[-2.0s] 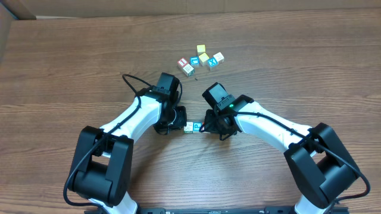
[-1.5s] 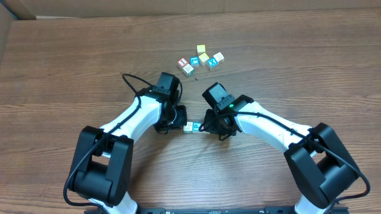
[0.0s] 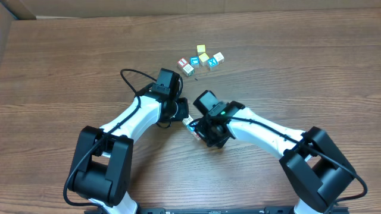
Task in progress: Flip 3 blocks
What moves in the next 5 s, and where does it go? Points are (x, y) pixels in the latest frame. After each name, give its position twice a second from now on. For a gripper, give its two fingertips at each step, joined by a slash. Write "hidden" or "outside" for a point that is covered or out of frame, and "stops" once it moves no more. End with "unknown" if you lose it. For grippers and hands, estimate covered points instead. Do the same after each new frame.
red letter block: (198, 135) (195, 136) (192, 137) (188, 138) stops
robot's left gripper: (183, 114)/(183, 114) (183, 113)/(183, 113) (183, 113)/(183, 113) (182, 107)/(182, 107) (156, 100)/(156, 100) (161, 125)/(161, 125) (177, 142)/(177, 142) (180, 137)/(180, 137) (180, 137)/(180, 137) (180, 136)/(180, 136) (173, 128)/(173, 128)
robot's right gripper: (203, 139)/(203, 139) (192, 143)/(195, 147) (191, 144)/(193, 147) (196, 144)/(196, 144) (202, 114)/(202, 114) (207, 120)/(207, 120) (208, 121)/(208, 121) (208, 121)/(208, 121) (208, 121)/(208, 121) (208, 121)/(208, 121) (202, 117)/(209, 117)

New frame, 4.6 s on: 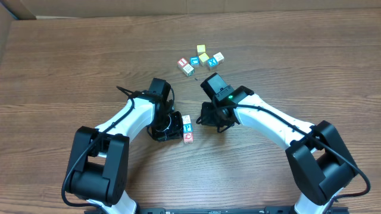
robot's left gripper: (180, 137)/(180, 137) (171, 123)/(171, 123) (169, 118)/(169, 118) (177, 106)/(177, 106) (161, 100)/(161, 100) (133, 109)/(139, 105) (124, 115)/(148, 100) stops
robot's right gripper: (208, 121)/(208, 121) (200, 116)/(211, 116) (208, 114)/(209, 114) (208, 113)/(208, 113) (204, 95)/(204, 95) (185, 98)/(185, 98) (187, 106)/(187, 106) (187, 111)/(187, 111) (188, 112)/(188, 112) (189, 113)/(189, 113) (195, 108)/(195, 108)

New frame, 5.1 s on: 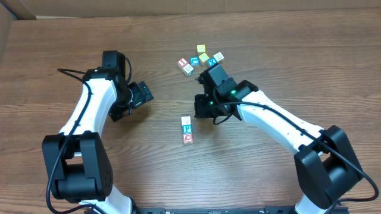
robot's right gripper: (199, 112)/(199, 112) (203, 122)/(203, 122) (195, 128)/(195, 128) (194, 128)/(194, 128) (193, 129)/(193, 129) (205, 110)/(221, 111) (212, 96)/(240, 92) (210, 86)/(238, 82) (255, 34)/(293, 24) (302, 83)/(347, 75) (309, 116)/(354, 109)

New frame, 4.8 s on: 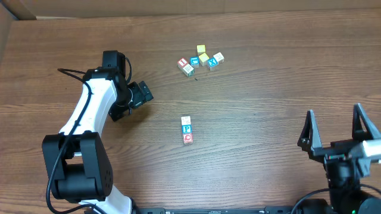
robot's left gripper: (124, 115)/(148, 100) (124, 115)/(148, 100) (124, 115)/(148, 100) (124, 114)/(148, 100) (124, 115)/(148, 100) (132, 108)/(157, 95) (114, 76)/(147, 65) (85, 121)/(124, 117) (74, 123)/(112, 124) (102, 116)/(136, 118) (111, 121)/(141, 119)
robot's right gripper: (310, 110)/(356, 104) (301, 116)/(342, 110) (282, 121)/(315, 117) stops

